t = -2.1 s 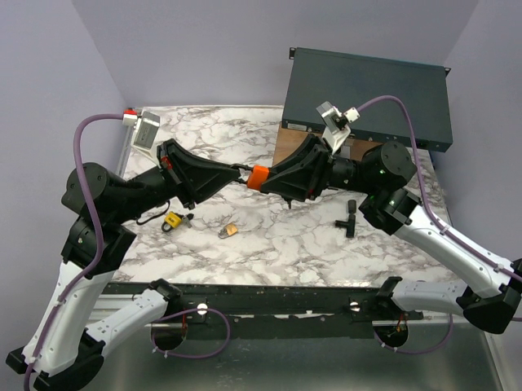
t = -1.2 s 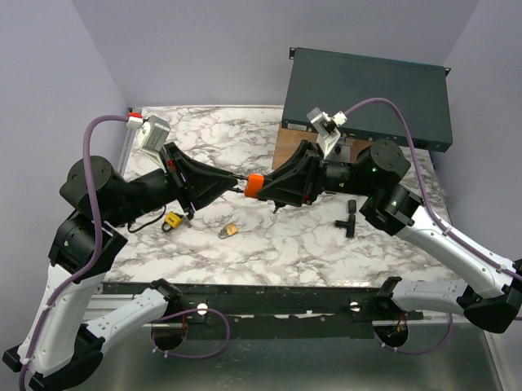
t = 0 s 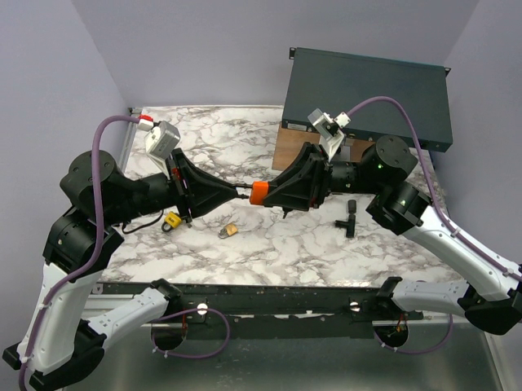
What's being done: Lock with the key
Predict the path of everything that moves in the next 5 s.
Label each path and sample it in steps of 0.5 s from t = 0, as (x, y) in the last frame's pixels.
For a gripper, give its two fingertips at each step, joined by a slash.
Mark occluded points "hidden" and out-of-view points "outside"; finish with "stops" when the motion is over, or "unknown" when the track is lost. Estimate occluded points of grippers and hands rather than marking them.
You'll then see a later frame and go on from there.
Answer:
orange and black padlock: (255, 192) (254, 195) (246, 197) (244, 197) (244, 196) (238, 194) (240, 192) (240, 191) (238, 188) (234, 190) (236, 201)
black-headed keys on a ring: (283, 203) (283, 204) (275, 205) (272, 205) (272, 205) (265, 203) (266, 203) (264, 202) (263, 198) (259, 196) (263, 210)
robot's left gripper: (237, 188)/(239, 191) (237, 195)/(237, 196) (235, 198)/(235, 199) (234, 198)/(235, 199) (235, 196)/(236, 197) (226, 188)/(227, 189) (226, 187)/(227, 188) (228, 185)/(229, 186) (224, 182)/(224, 183) (220, 185)/(221, 185) (221, 197)/(222, 198)
robot's right gripper: (262, 197)/(261, 191) (260, 201)/(258, 195) (251, 202)/(250, 195) (246, 202)/(245, 196) (245, 201)/(245, 194) (240, 196)/(241, 190) (243, 197)/(245, 184) (252, 199)/(261, 169) (264, 195)/(277, 165) (270, 207)/(276, 177) (269, 222)/(268, 187)

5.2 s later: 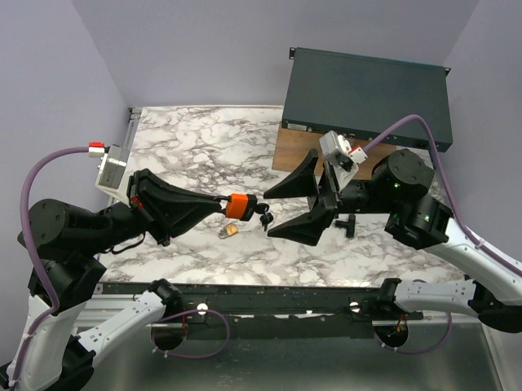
orange and black padlock: (237, 206) (237, 207) (238, 209) (242, 210) (242, 203) (225, 188) (207, 174) (212, 172) (234, 184) (241, 195) (239, 198)
black-headed keys on a ring: (264, 216) (265, 216) (266, 218) (269, 220) (271, 220) (267, 221) (263, 223) (266, 216) (269, 200) (259, 191) (253, 191)
robot's left gripper: (221, 200)/(221, 200) (221, 200)/(221, 201) (221, 200)/(222, 201) (227, 200)/(227, 201) (230, 191)/(231, 192) (228, 186)/(229, 186) (175, 159)/(175, 160) (210, 151)/(210, 151) (228, 180)/(228, 180) (236, 185)/(237, 184) (229, 190)/(232, 187)
robot's right gripper: (268, 229)/(264, 195) (261, 225)/(257, 204) (253, 214)/(253, 214) (260, 216)/(260, 215) (263, 213)/(263, 213) (260, 214)/(260, 214) (256, 227)/(256, 227) (261, 203)/(261, 203) (265, 191)/(265, 191) (255, 189)/(256, 189) (249, 187)/(249, 187)

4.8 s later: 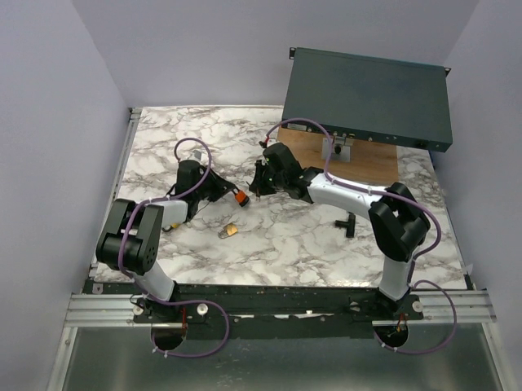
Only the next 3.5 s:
black-headed keys on a ring: (254, 190) (251, 193) (237, 194) (232, 201) (226, 209) stops
robot's left gripper: (234, 185)/(234, 185) (221, 196)/(230, 188) (206, 182)/(223, 169) (199, 182)/(220, 170) (198, 181)/(221, 172) (217, 173)/(244, 176) (226, 162)/(257, 169) (217, 163)/(248, 169)
robot's right gripper: (252, 188)/(252, 188) (245, 188)/(246, 188) (232, 189)/(232, 189) (227, 197)/(228, 197) (223, 195)/(238, 192) (244, 166)/(270, 162) (269, 160)/(295, 156) (270, 165)/(296, 161)

